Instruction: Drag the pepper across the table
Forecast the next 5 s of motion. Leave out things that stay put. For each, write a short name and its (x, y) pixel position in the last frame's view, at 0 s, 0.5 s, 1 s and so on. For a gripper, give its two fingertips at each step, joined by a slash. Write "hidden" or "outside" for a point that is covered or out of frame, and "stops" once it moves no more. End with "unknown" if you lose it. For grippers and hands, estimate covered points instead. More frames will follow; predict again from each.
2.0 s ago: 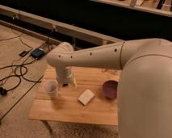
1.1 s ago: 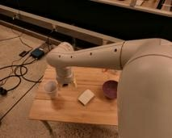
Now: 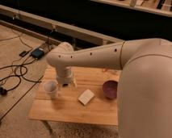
robot's right gripper: (60, 91)/(77, 89) (60, 91)/(77, 89) (60, 91)/(77, 89) (60, 91)/(77, 89) (61, 89)/(78, 87) (69, 81)/(84, 80) (77, 73)/(91, 72) (84, 70)/(97, 70) (87, 69)/(100, 70) (92, 69)/(104, 72) (94, 70)/(106, 73)

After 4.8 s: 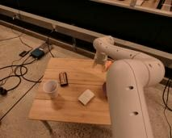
orange pepper: (107, 66) (107, 66) (107, 66) (106, 67) (104, 67) (103, 67) (101, 67) (96, 68) (91, 68) (81, 69) (72, 70)
robot's right gripper: (93, 69)/(105, 72) (95, 71)/(107, 74) (96, 70)/(108, 74) (97, 70)/(108, 73) (97, 70)/(108, 74) (100, 72)/(103, 73) (97, 72)/(100, 73) (92, 74)/(95, 74) (87, 76)/(90, 76) (78, 78)/(81, 78) (70, 79)/(73, 78)

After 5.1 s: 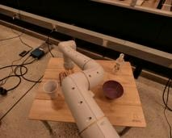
orange pepper: (70, 70) (68, 70) (68, 70) (70, 69) (73, 69) (74, 71) hidden (76, 89) (76, 96) (77, 104) (77, 111)
white rectangular sponge: (86, 97) (86, 97) (86, 97) (86, 97) hidden hidden hidden (86, 97) (87, 99) (88, 100) (88, 100)
robot's right gripper: (68, 79)/(72, 79) (68, 78)/(71, 78) (68, 78)/(72, 78) (69, 77)/(72, 76) (74, 76)/(77, 76) (74, 79)/(77, 79) (73, 84)/(76, 83) (75, 96)/(78, 95) (76, 105)/(79, 104) (76, 113)/(80, 111) (76, 119)/(80, 117)

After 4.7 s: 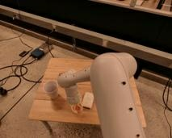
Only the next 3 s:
orange pepper: (77, 107) (76, 114) (77, 121) (81, 127) (84, 131) (83, 130) (83, 129)
robot's right gripper: (77, 115)/(80, 114) (76, 122)/(79, 120) (76, 127)/(79, 125) (79, 133)/(83, 130) outside/(89, 135) outside/(92, 127) outside/(91, 126)

